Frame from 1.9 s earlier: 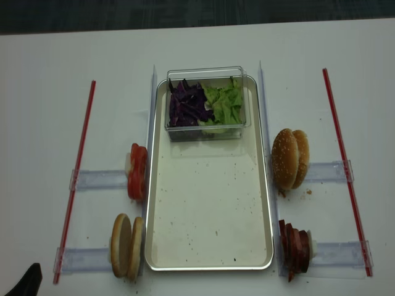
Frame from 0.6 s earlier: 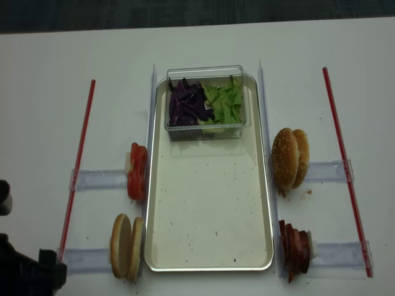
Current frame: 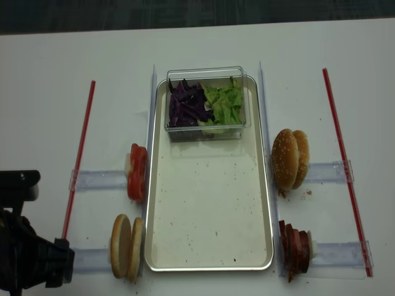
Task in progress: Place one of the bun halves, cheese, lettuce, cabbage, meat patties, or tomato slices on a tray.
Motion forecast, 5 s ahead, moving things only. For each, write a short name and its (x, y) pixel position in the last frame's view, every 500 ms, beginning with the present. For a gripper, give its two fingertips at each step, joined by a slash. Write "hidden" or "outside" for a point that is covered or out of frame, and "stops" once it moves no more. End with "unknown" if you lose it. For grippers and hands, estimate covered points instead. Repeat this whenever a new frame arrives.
black robot gripper: (54, 286)/(70, 281) (50, 250)/(67, 245) (50, 243)/(69, 240) (65, 248)/(87, 245) (109, 249)/(130, 248) (133, 248)/(157, 248) (135, 243)/(161, 242) (135, 243)/(166, 242) (130, 241)/(164, 239) (130, 242)/(162, 240) (126, 250)/(153, 251)

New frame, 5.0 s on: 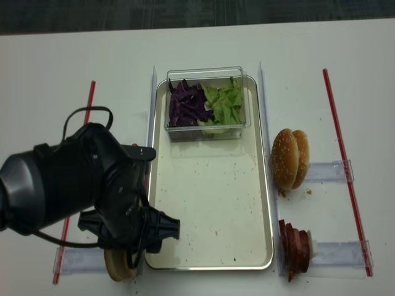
plain bun half: (135, 248) (134, 247) (134, 242) (136, 222) (138, 191) (126, 170) (151, 164) (184, 155) (206, 152) (207, 173) (207, 183)
black robot gripper: (125, 250)/(154, 252) (129, 246)/(141, 247) (130, 241)/(141, 241) (131, 219)/(142, 220) (133, 189)/(144, 189) (121, 171)/(131, 173) (145, 166)/(154, 168) (178, 157)/(185, 159) (200, 153)/(206, 155) (201, 174)/(208, 176) (201, 184)/(208, 186)

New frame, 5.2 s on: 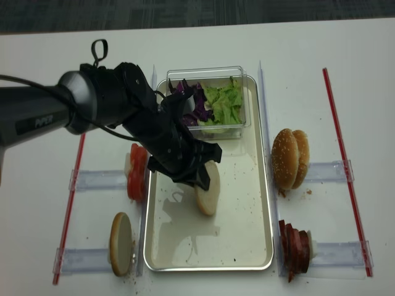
plain bun half: (207, 187) (209, 212) (210, 216) stops
black robot gripper: (201, 187)/(208, 190) (190, 191)/(222, 188) (186, 190)/(222, 186) (187, 178)/(224, 174) (190, 148)/(230, 142) (159, 156)/(202, 158) (126, 152)/(169, 156) (85, 147)/(130, 152) (40, 145)/(87, 146) (21, 168)/(70, 168) (15, 218)/(60, 213)

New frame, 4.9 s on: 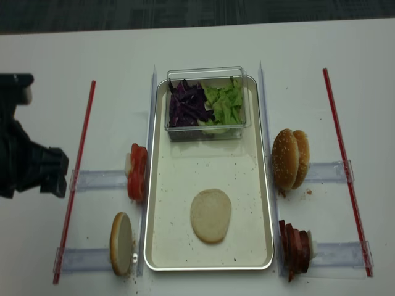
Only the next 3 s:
black robot gripper: (11, 197)/(63, 197) (29, 284)/(49, 266) (19, 264)/(42, 257) (24, 263)/(34, 261) (26, 263)/(30, 263) stops

